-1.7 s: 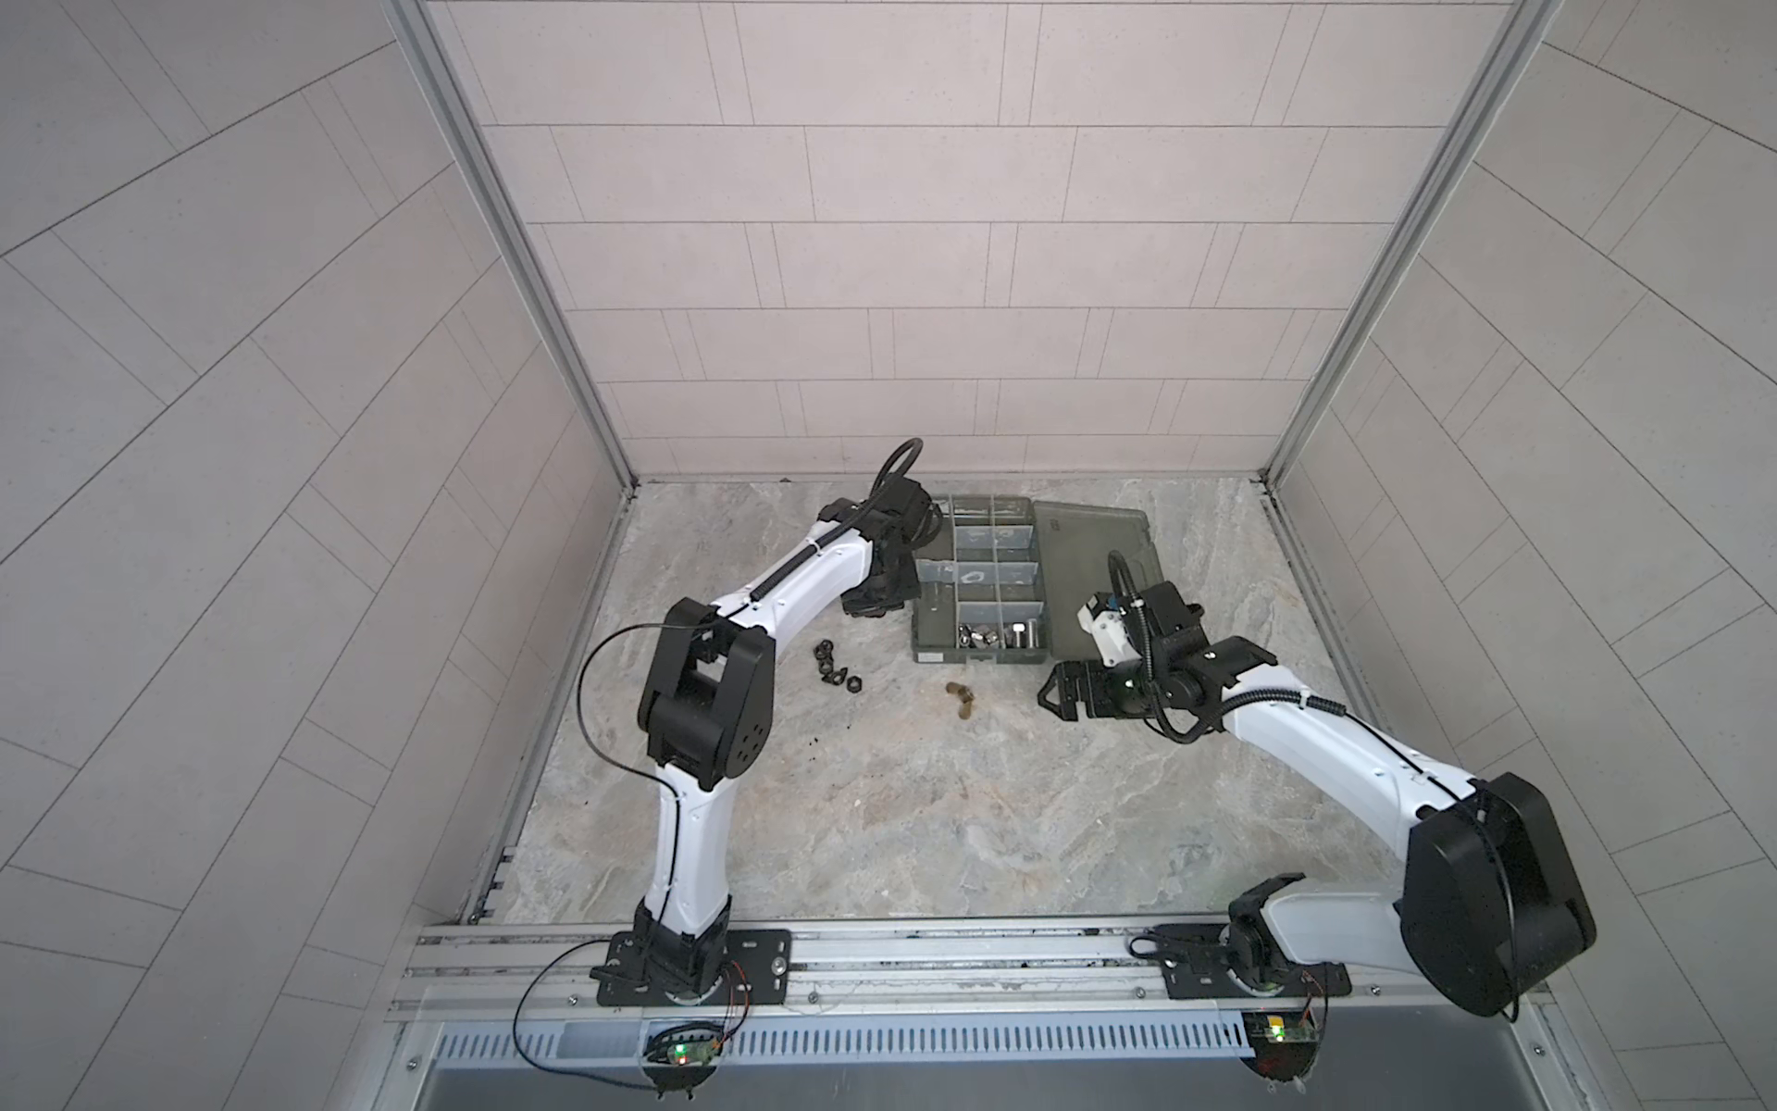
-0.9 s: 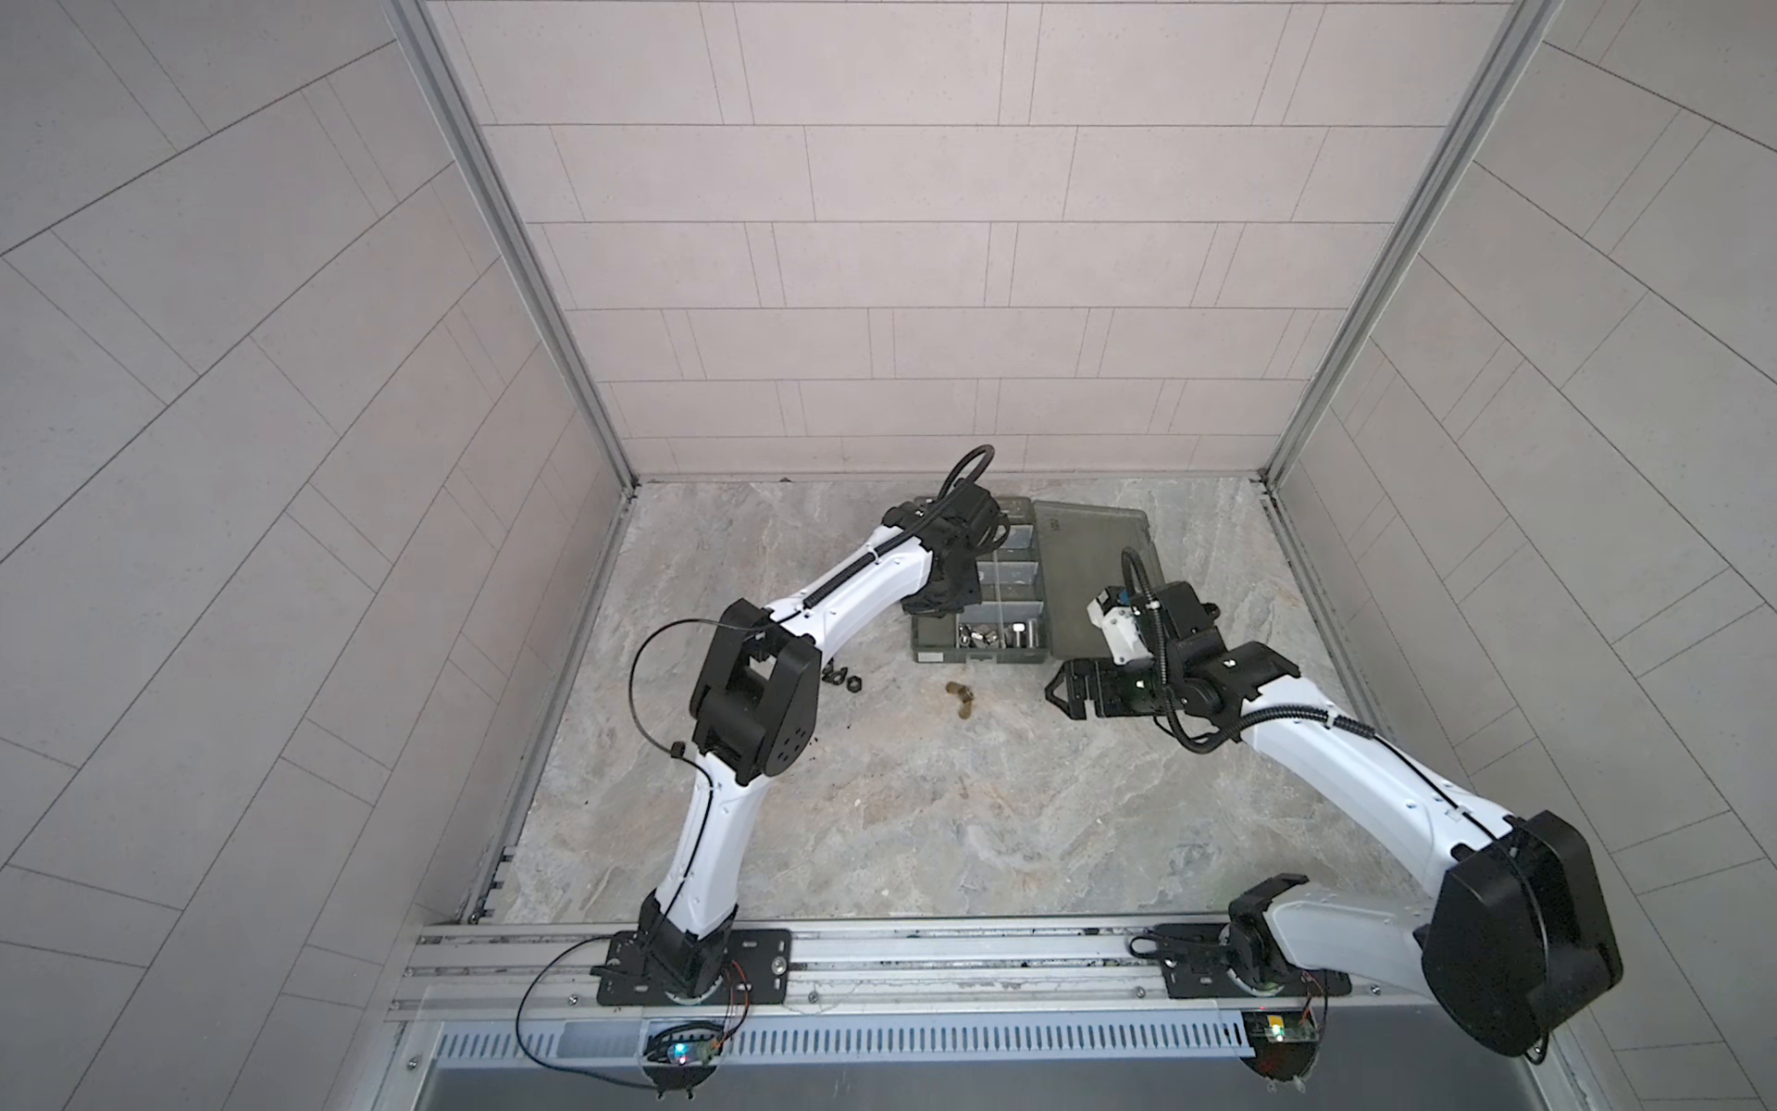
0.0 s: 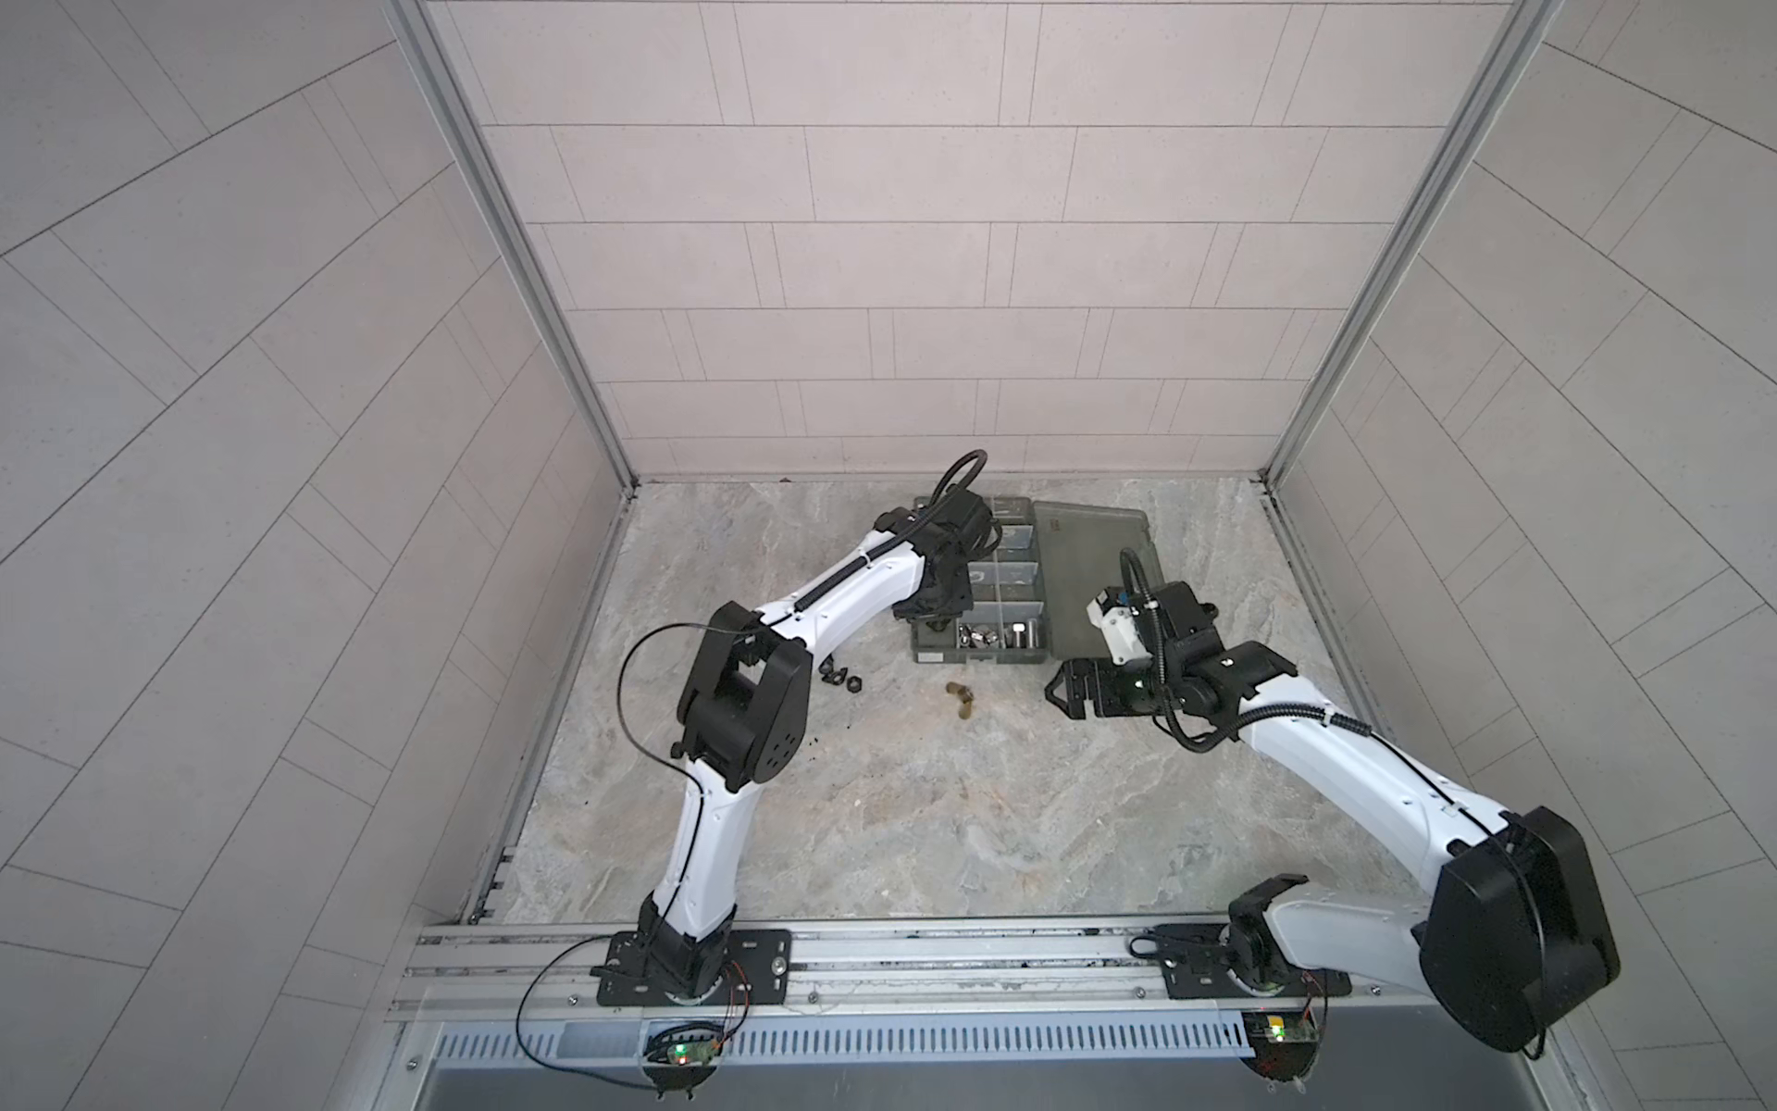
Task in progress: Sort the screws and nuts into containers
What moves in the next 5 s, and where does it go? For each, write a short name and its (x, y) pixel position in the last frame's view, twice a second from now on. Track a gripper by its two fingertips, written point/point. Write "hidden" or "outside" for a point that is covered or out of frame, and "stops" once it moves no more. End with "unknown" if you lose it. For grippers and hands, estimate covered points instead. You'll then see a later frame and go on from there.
left gripper: (925, 619)/(947, 622) (833, 655)/(856, 654) (762, 672)/(784, 664) (714, 675)/(736, 661) (712, 665)/(735, 651) (717, 656)/(738, 643) (718, 657)/(736, 646) (719, 658)/(733, 649) (728, 663)/(740, 654) (775, 637)/(786, 633) (864, 604)/(877, 603)

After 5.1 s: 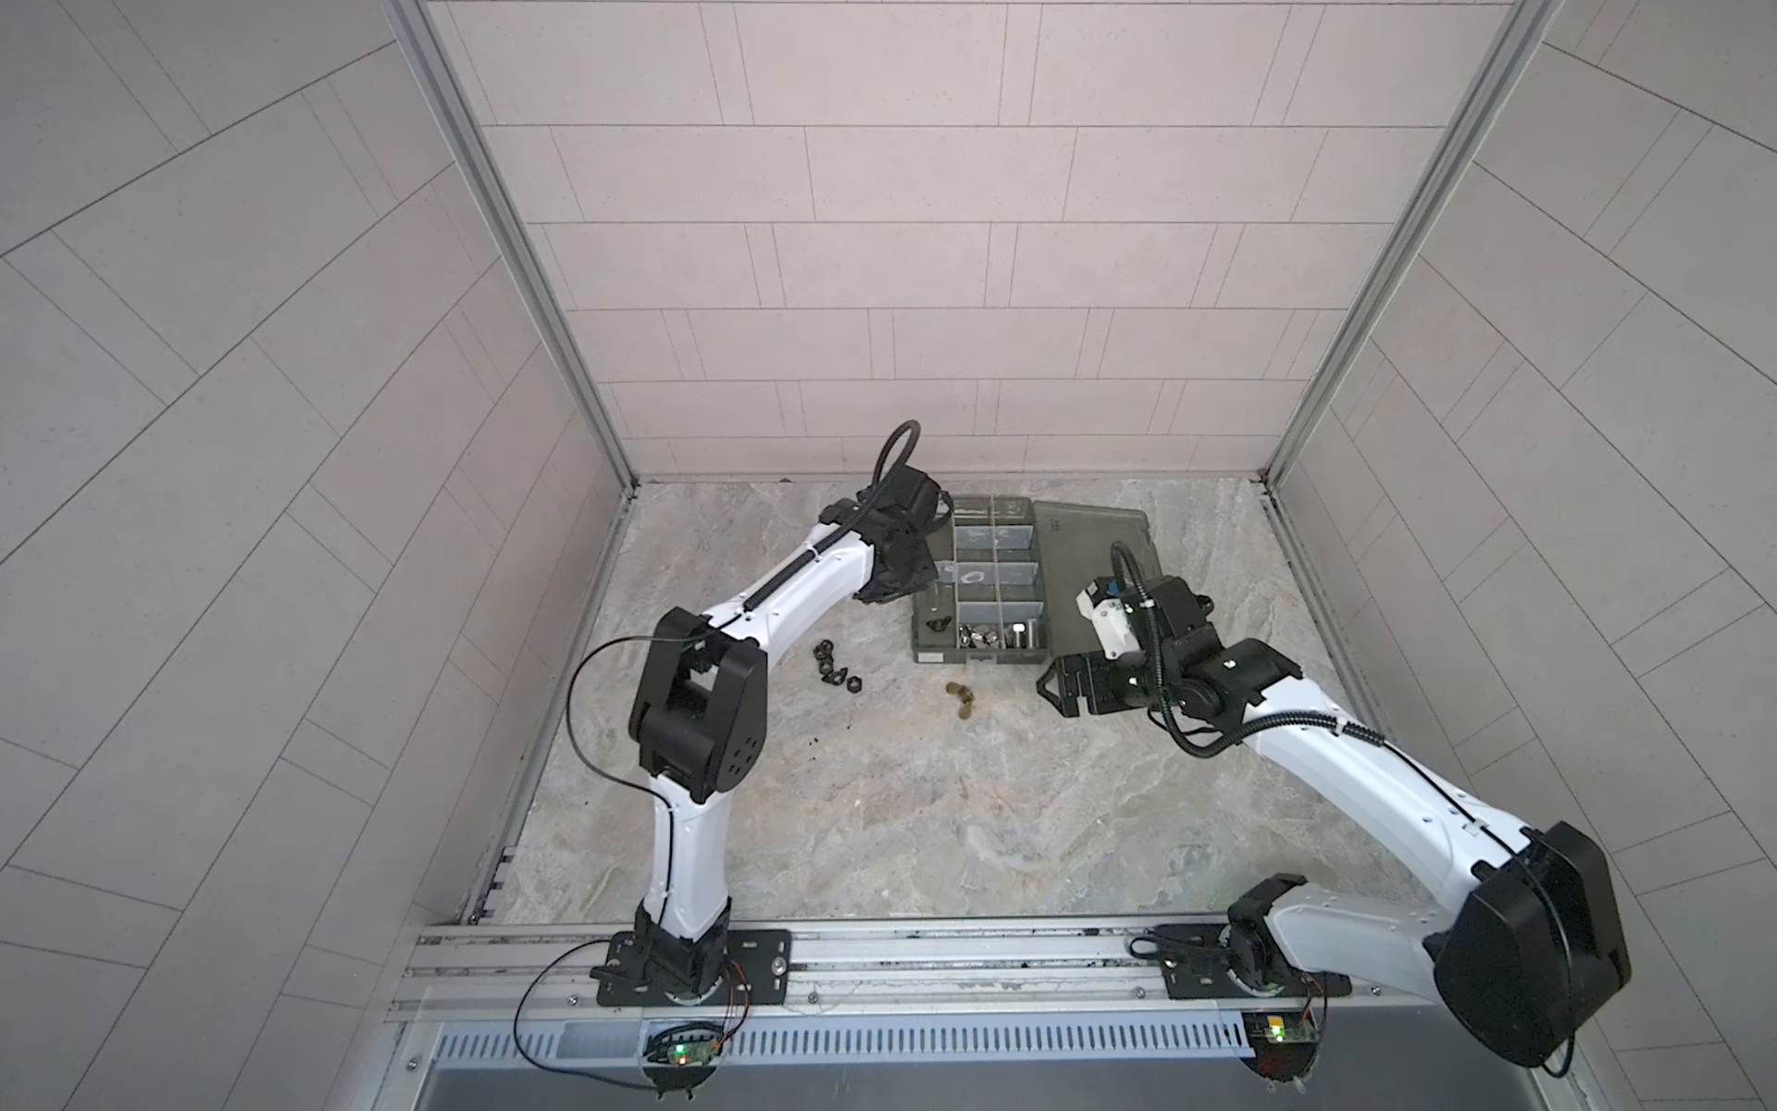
left gripper: (883, 597)/(897, 597) (919, 617)/(938, 617) (875, 633)/(897, 633) (769, 697)/(791, 691) (748, 734)/(770, 724) (802, 686)/(825, 678) (811, 686)/(833, 675) (814, 686)/(836, 675) stops
right gripper: (1036, 689)/(1066, 717) (1041, 694)/(1072, 722) (1041, 694)/(1072, 722) (1034, 698)/(1065, 728) (1022, 705)/(1052, 733) (1022, 705)/(1052, 733) (1025, 703)/(1055, 730) (1027, 700)/(1058, 728) (1013, 705)/(1047, 736) (1002, 714)/(1038, 744) (1004, 717)/(1040, 748)

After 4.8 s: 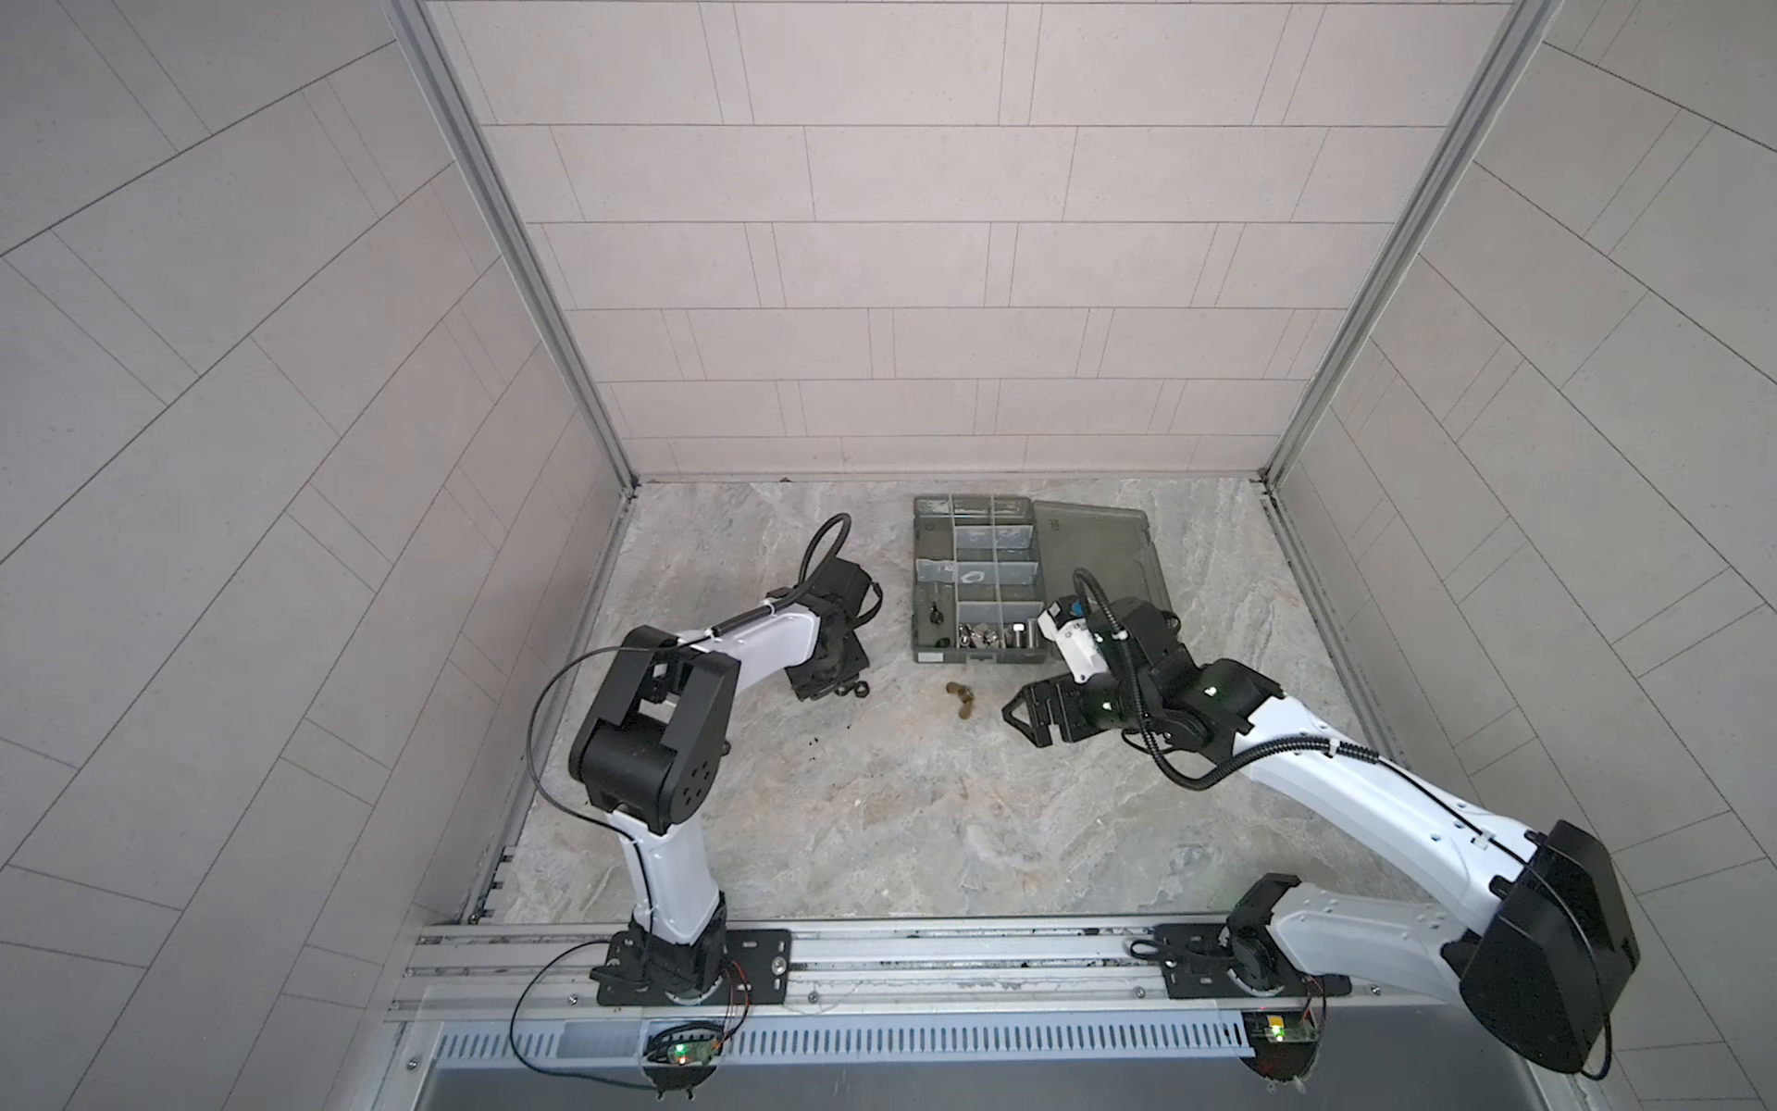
black bolt 3: (844, 686) hidden hidden hidden hidden hidden hidden (932, 632) stops
left gripper: (819, 694)/(841, 683) (824, 701)/(844, 691) (829, 704)/(845, 697) (830, 703)/(844, 697) (832, 680)/(846, 675) (871, 643)/(885, 641) (905, 621)/(923, 621) (866, 639)/(888, 635) (759, 727)/(781, 716) (726, 747)/(748, 734) (755, 696)/(777, 685)

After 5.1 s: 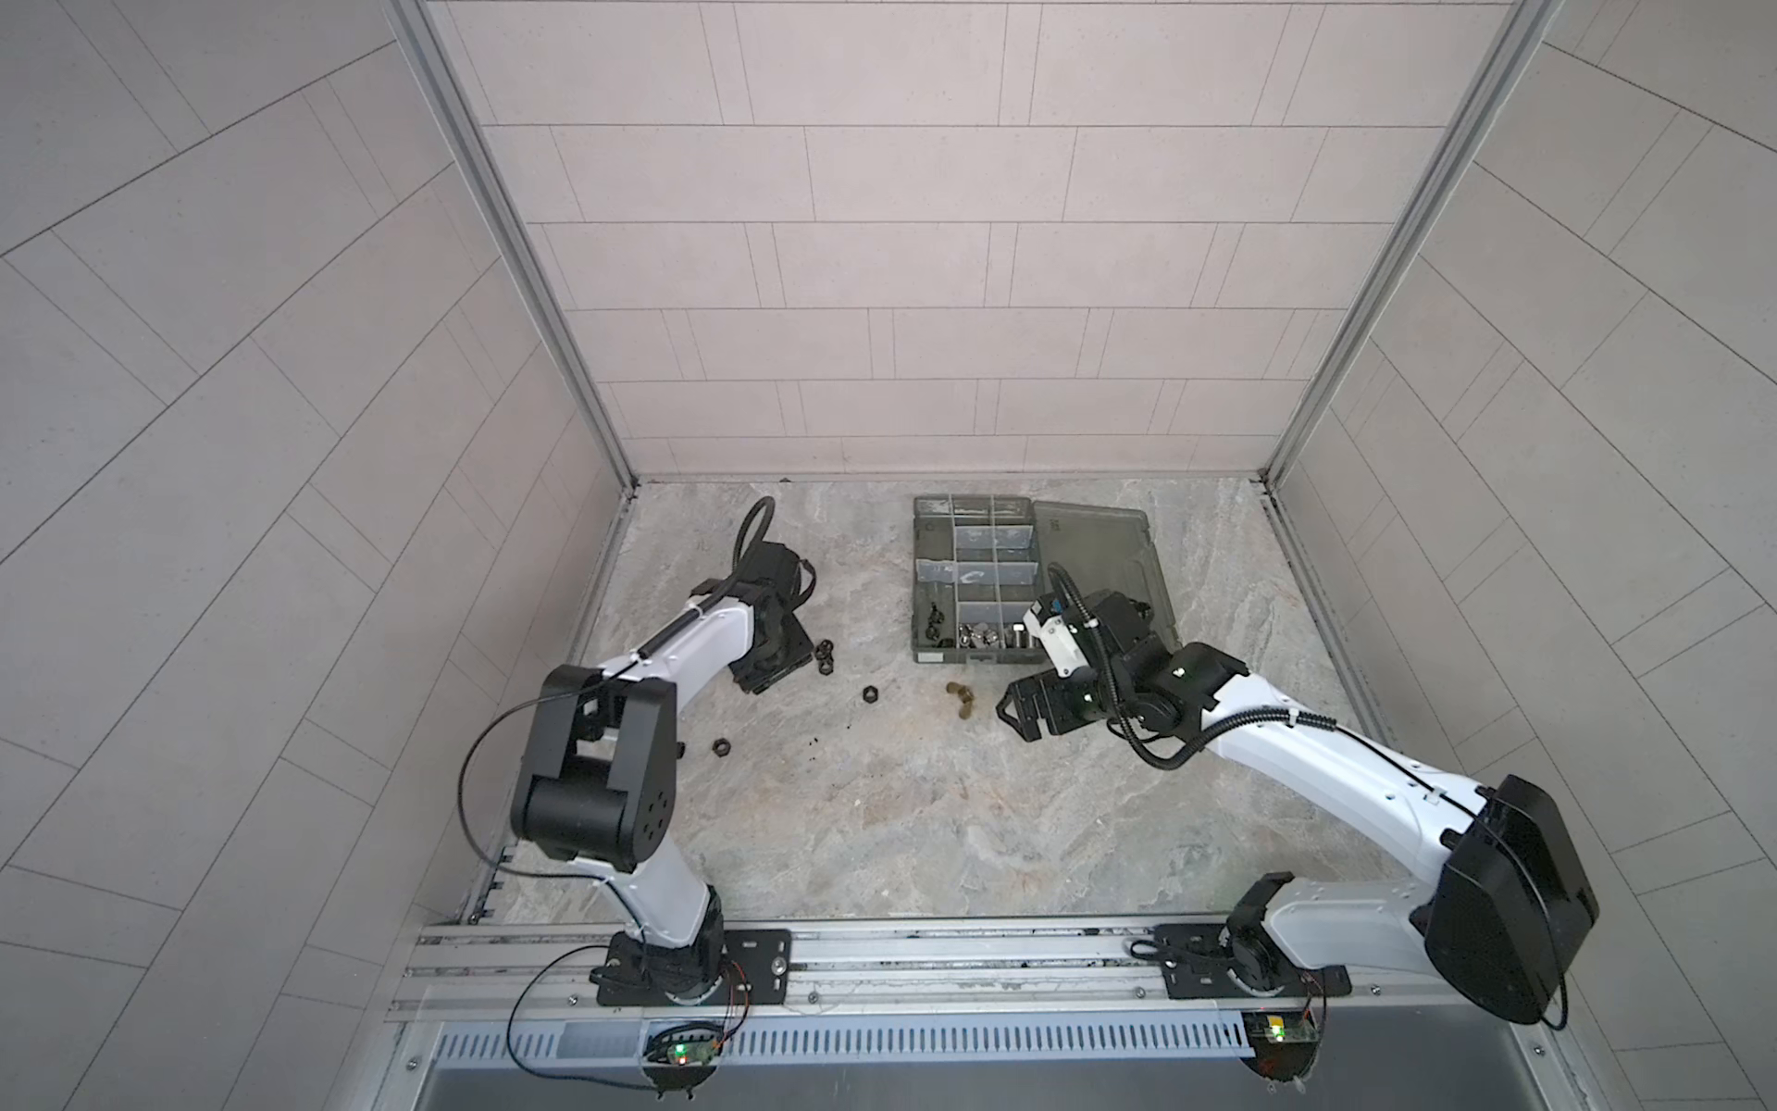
left gripper: (761, 686)/(783, 675) (792, 668)/(815, 658) (818, 655)/(840, 648) (831, 655)/(853, 652) (826, 662)/(849, 659) (811, 673)/(834, 668) (808, 673)/(830, 669) (812, 668)/(832, 669) (816, 667)/(833, 669) (821, 667)/(835, 667) (829, 660)/(842, 660)

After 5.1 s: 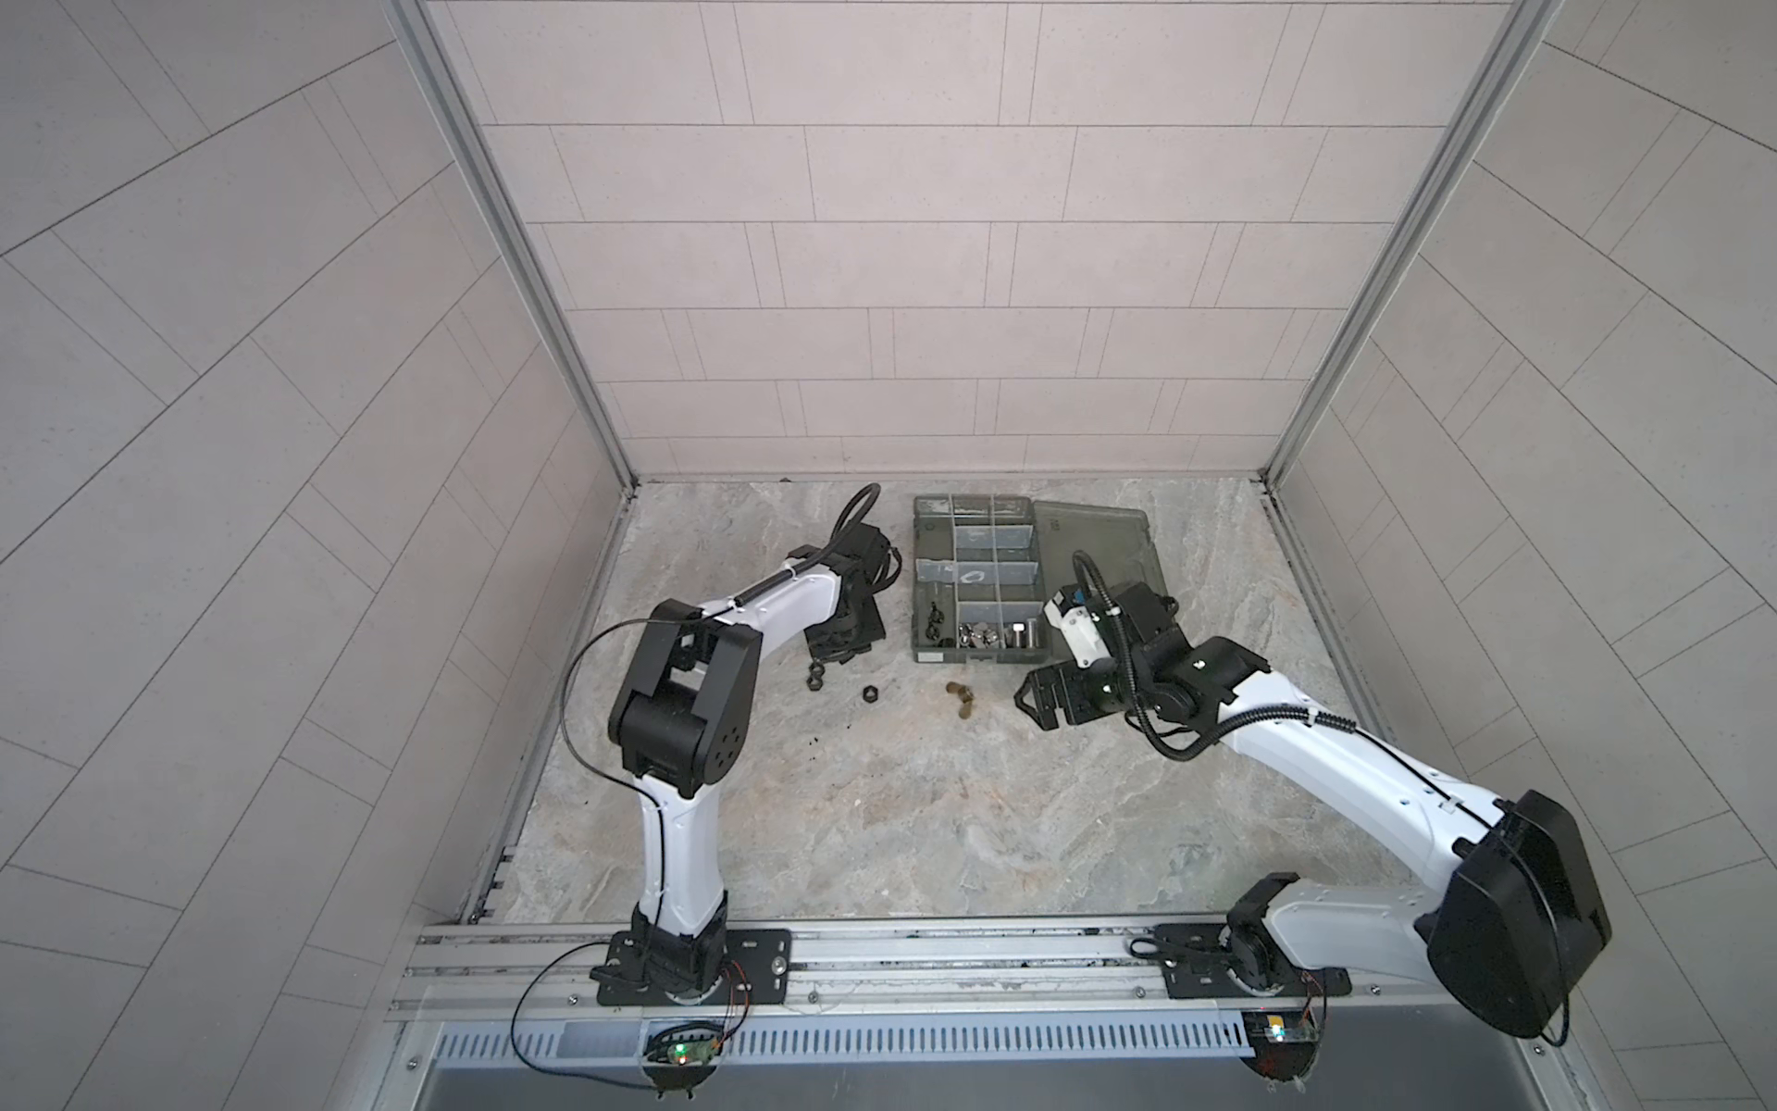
left gripper: (830, 658)/(844, 658) (872, 608)/(886, 608) (917, 609)/(933, 609) (909, 621)/(931, 621) (844, 659)/(866, 657) (800, 690)/(822, 688) (841, 699)/(866, 696) (851, 702)/(874, 697) (856, 698)/(873, 694) (858, 693)/(872, 690) (866, 660)/(880, 659)

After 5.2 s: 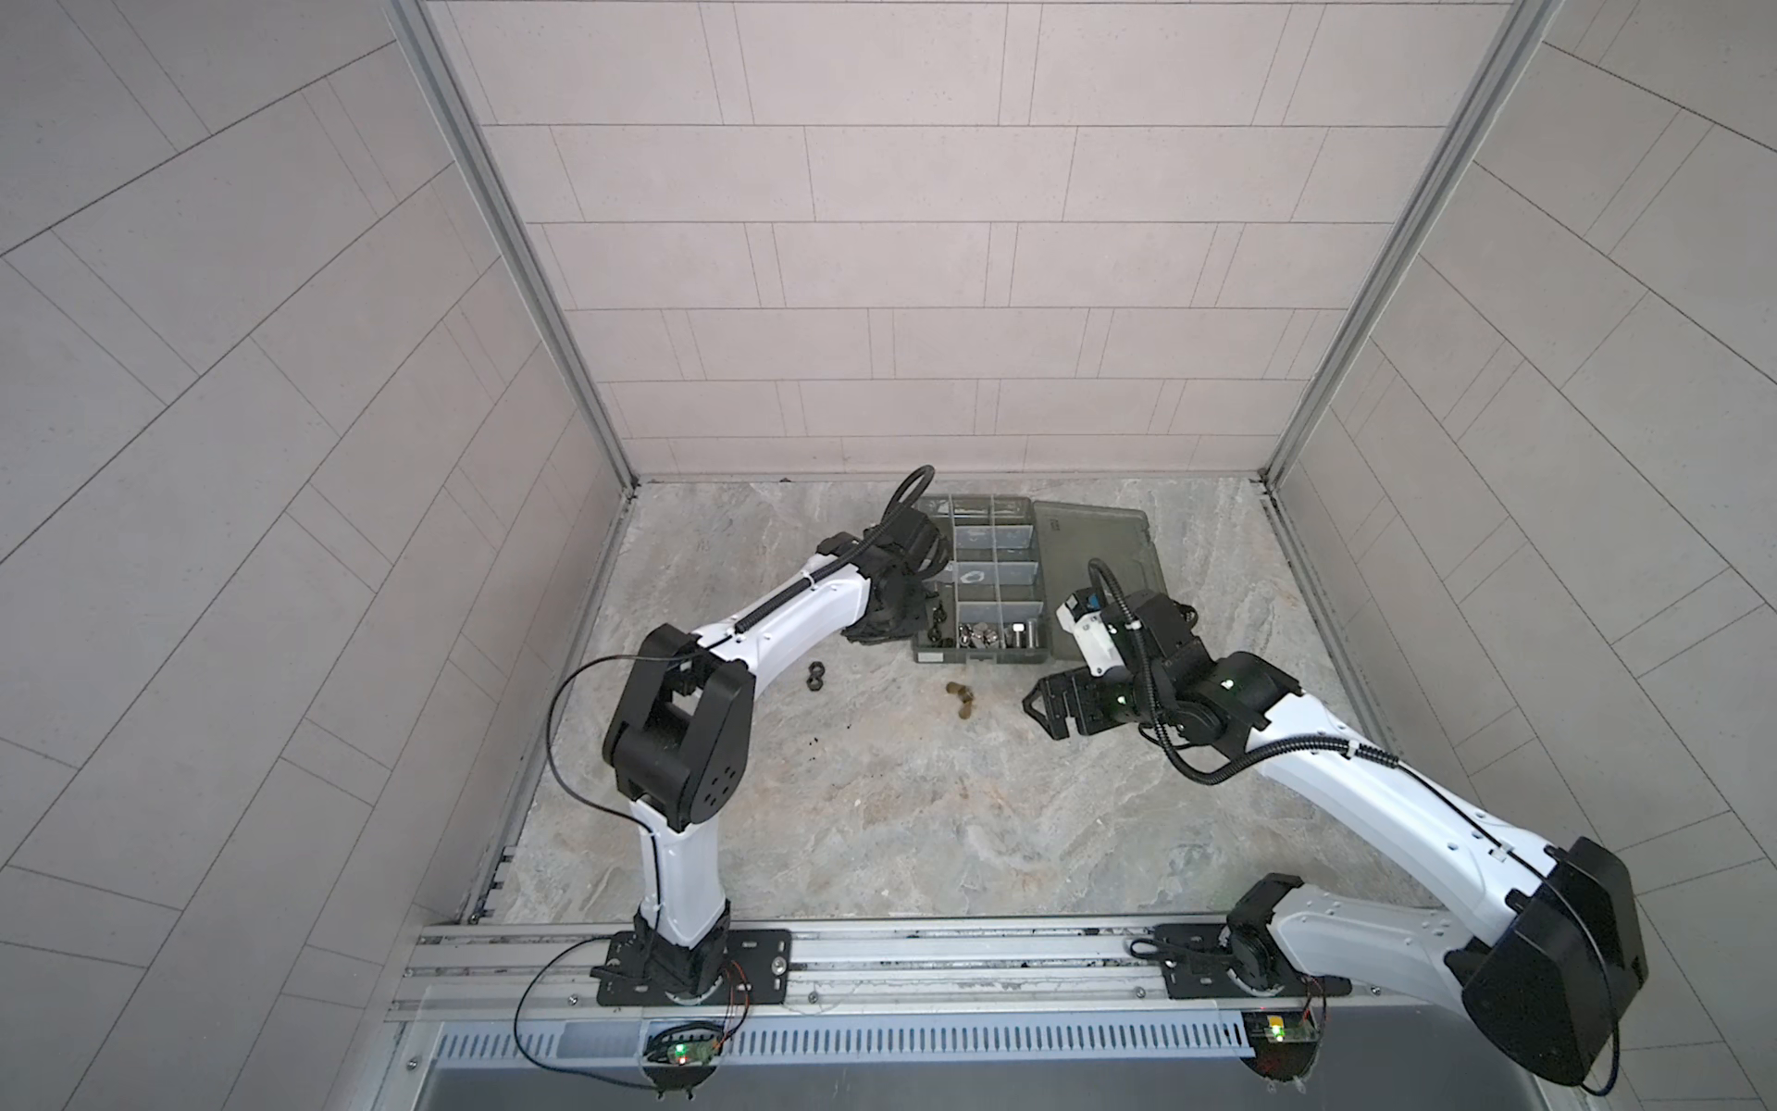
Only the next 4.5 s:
left gripper: (872, 639)/(886, 639) (919, 599)/(933, 598) (952, 594)/(966, 592) (957, 593)/(974, 590) (922, 616)/(944, 613) (855, 662)/(877, 658) (811, 685)/(836, 678) (796, 688)/(819, 681) (800, 680)/(817, 676) (806, 669)/(820, 667)
right gripper: (1022, 708)/(1055, 739) (1031, 708)/(1063, 738) (1047, 705)/(1080, 736) (1048, 705)/(1080, 736) (1037, 715)/(1071, 747) (1019, 735)/(1055, 769) (1011, 746)/(1047, 783) (1011, 747)/(1046, 785) (1013, 744)/(1047, 782) (1017, 734)/(1050, 770)

